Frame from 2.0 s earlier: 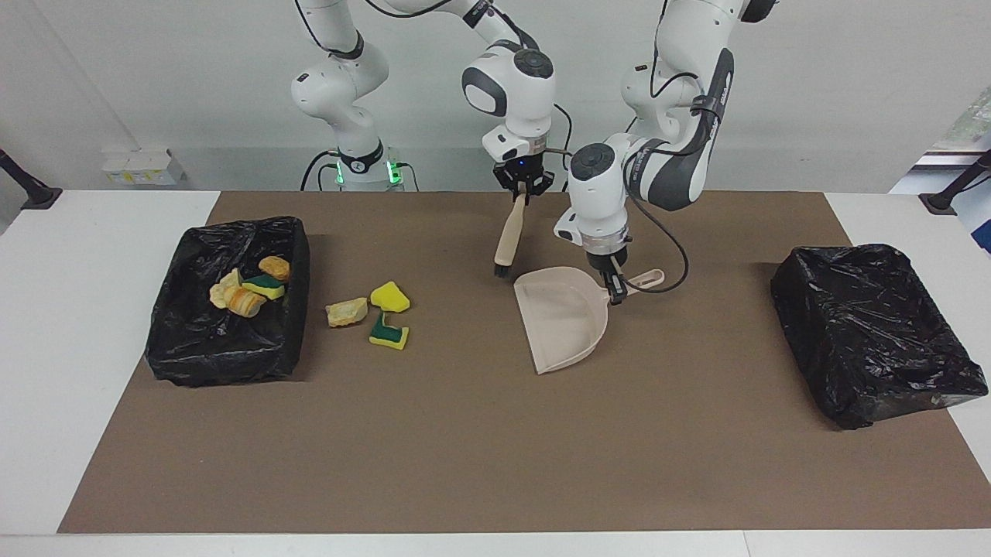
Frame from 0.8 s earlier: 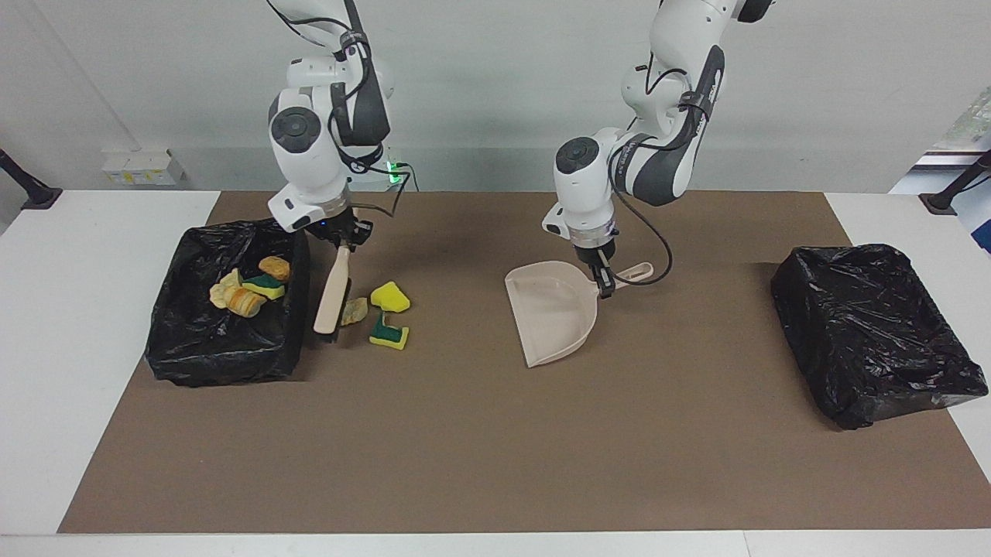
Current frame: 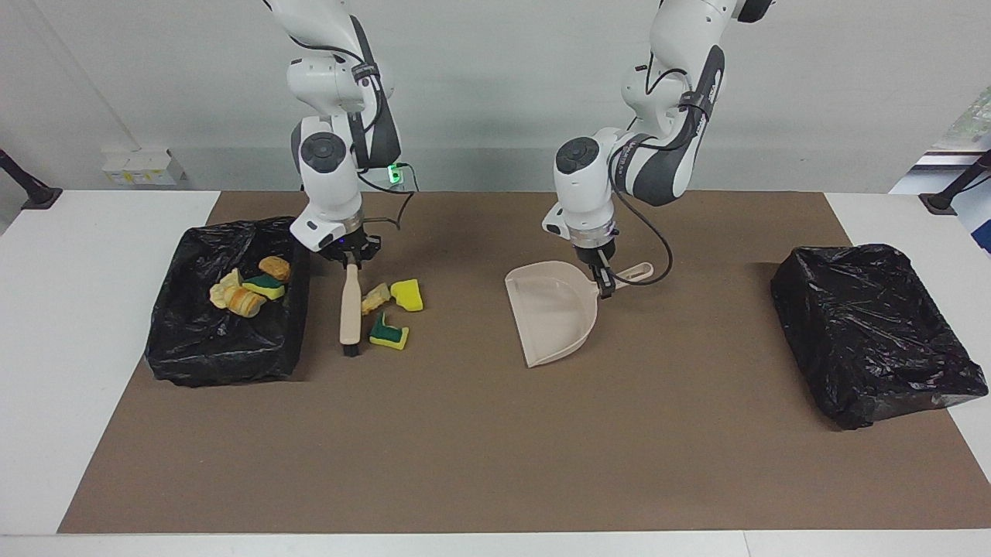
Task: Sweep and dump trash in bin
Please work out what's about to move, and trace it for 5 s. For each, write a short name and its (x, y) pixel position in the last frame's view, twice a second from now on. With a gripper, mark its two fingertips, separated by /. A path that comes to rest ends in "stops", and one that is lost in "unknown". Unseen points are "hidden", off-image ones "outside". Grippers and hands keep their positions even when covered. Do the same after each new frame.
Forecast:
beige hand brush: (350, 306) (404, 308) (450, 304) (509, 293) (525, 290) (497, 257) (495, 244) (537, 226) (550, 226) stops
beige dustpan: (556, 308) (556, 308) (556, 308) (558, 308) (559, 308) (569, 307) (623, 300) (714, 296) (827, 283) (911, 283) (929, 297)
tan bread piece: (375, 299) (422, 295) (465, 291) (517, 285) (522, 278) (536, 278) (586, 270) (672, 264) (778, 253) (859, 254) (875, 269)
yellow sponge piece: (407, 294) (447, 299) (488, 298) (539, 292) (556, 288) (572, 288) (624, 280) (711, 274) (816, 262) (908, 259) (924, 272)
green and yellow sponge piece: (389, 333) (429, 333) (473, 329) (536, 320) (558, 318) (574, 318) (627, 312) (718, 307) (834, 292) (923, 294) (941, 308)
robot's left gripper: (599, 288)/(604, 298) (599, 288)/(604, 298) (599, 288)/(604, 298) (601, 288)/(606, 299) (609, 292)/(613, 302) (621, 295)/(624, 306) (674, 288)/(679, 300) (758, 285)/(765, 297) (889, 261)/(901, 272) (979, 265)/(989, 277) outside
robot's right gripper: (347, 267)/(358, 267) (399, 272)/(410, 272) (475, 263)/(486, 263) (513, 255)/(523, 253) (510, 233)/(520, 230) (468, 209)/(479, 206) (476, 210)/(487, 207) (525, 194)/(535, 192) (537, 201)/(546, 200) (539, 204)/(555, 203) (525, 203)/(563, 202)

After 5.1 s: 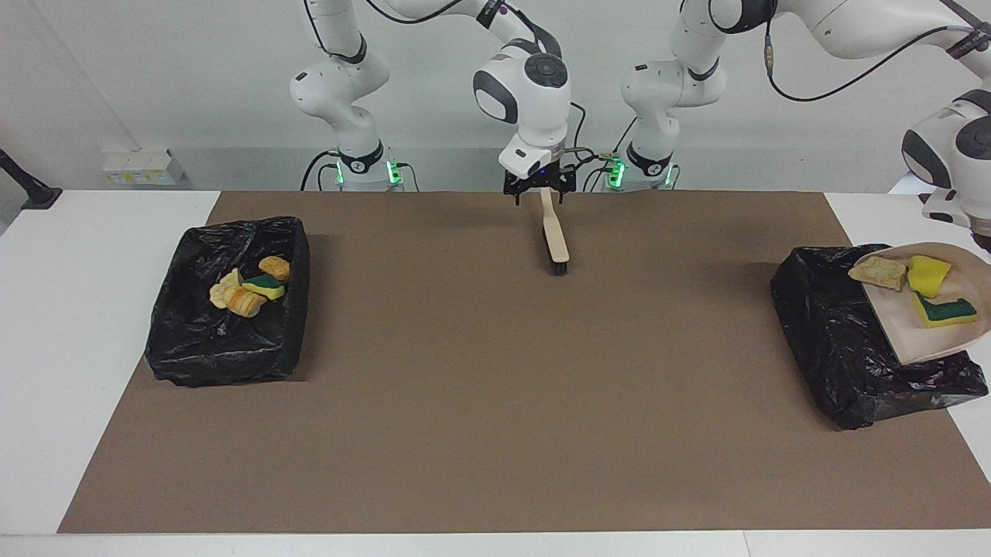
beige dustpan: (932, 300) (938, 289) (944, 272) (949, 255) (927, 251) (919, 250) (919, 247) (843, 245) (729, 257) (586, 312) (534, 337)
tan bread piece: (878, 272) (860, 274) (846, 269) (844, 268) (844, 268) (844, 268) (844, 268) hidden (844, 268) stops
yellow sponge piece: (927, 274) (908, 274) (886, 271) (881, 288) (881, 292) (881, 292) (881, 292) hidden (881, 292) stops
green and yellow sponge piece: (945, 311) (911, 321) (876, 330) (865, 332) stops
robot's left gripper: outside outside outside outside outside outside (974, 194)/(985, 209) (822, 213)/(831, 226) (699, 230)/(711, 239) (601, 265)/(616, 269) (537, 289)/(551, 291)
robot's right gripper: (518, 204)/(558, 203) (454, 214)/(499, 209) (360, 243)/(410, 232) (264, 265)/(317, 262) (211, 224)/(263, 226) (222, 205)/(274, 207) (236, 206)/(291, 208) stops

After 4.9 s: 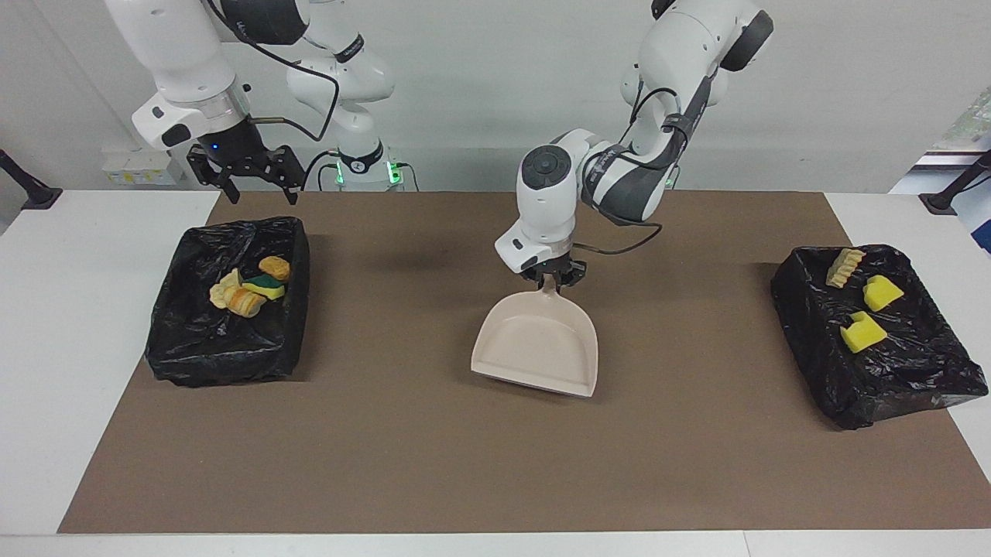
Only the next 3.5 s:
robot's left gripper: (543, 289)/(557, 292) (524, 293)/(539, 294) (531, 311)/(551, 313) (577, 290)/(622, 288) (651, 254)/(699, 248) (721, 227)/(771, 223) (771, 184)/(827, 185) (770, 188)/(826, 190)

